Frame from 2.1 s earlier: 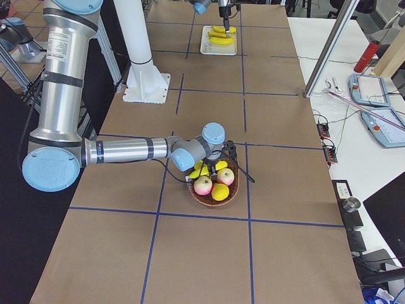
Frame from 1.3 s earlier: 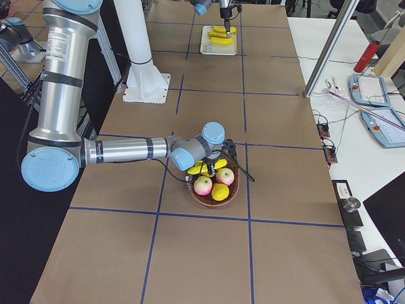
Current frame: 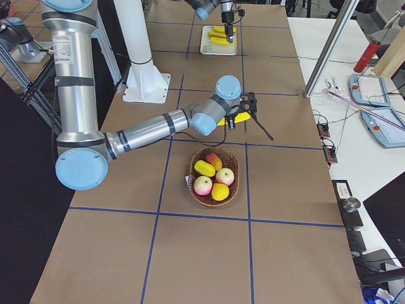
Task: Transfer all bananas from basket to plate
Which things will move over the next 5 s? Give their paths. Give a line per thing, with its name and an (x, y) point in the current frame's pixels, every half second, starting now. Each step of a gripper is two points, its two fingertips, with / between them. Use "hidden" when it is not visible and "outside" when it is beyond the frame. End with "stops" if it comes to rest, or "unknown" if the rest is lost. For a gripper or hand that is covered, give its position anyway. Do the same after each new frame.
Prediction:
yellow banana: (233, 119) (228, 101) (223, 83) (219, 66) (217, 63) (216, 62) stops
robot's left gripper: (228, 43)/(231, 44) (228, 44)/(233, 42) (224, 50)/(230, 46) (223, 52)/(229, 47) (225, 55)/(231, 50) (222, 59)/(228, 54) (221, 61)/(227, 57) (222, 63)/(227, 59) (224, 63)/(227, 61) (224, 63)/(227, 61) (227, 62)/(230, 61)
robot's right gripper: (231, 109)/(232, 118) (229, 80)/(229, 87) (222, 67)/(222, 74) (217, 63)/(217, 70) (214, 61)/(214, 68) (213, 61)/(214, 67) (213, 61)/(213, 67) (212, 60)/(213, 67) (211, 59)/(212, 66) (210, 53)/(212, 68) (205, 49)/(207, 64)

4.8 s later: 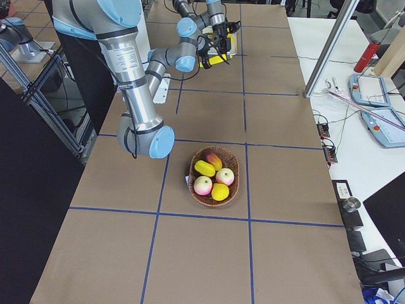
yellow banana: (215, 60) (217, 58) (220, 53) (222, 46) stops
robot's left gripper: (226, 62)/(229, 61) (228, 61)/(231, 60) (233, 50)/(235, 51) (231, 46)/(233, 47) (231, 45)/(232, 47) (229, 41)/(233, 46) (232, 32)/(235, 38) (238, 11)/(238, 18) outside outside outside
robot's right gripper: (208, 51)/(210, 66) (201, 48)/(203, 64) (200, 52)/(201, 68) (201, 55)/(202, 71) (201, 56)/(202, 72) (202, 56)/(203, 72) (208, 67)/(209, 82) (219, 93)/(222, 107) (232, 131)/(237, 150) (230, 169)/(234, 190) (219, 187)/(220, 209)

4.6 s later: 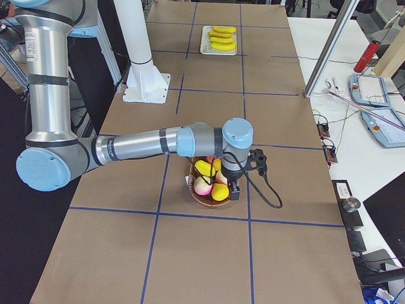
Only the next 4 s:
robot's right gripper: (227, 176)/(231, 198) (216, 187)/(217, 210) (216, 187)/(216, 210) (217, 187)/(217, 210) (217, 187)/(218, 210) (217, 188)/(217, 211) (217, 198)/(217, 221) (220, 200)/(220, 224) (220, 200)/(221, 224)

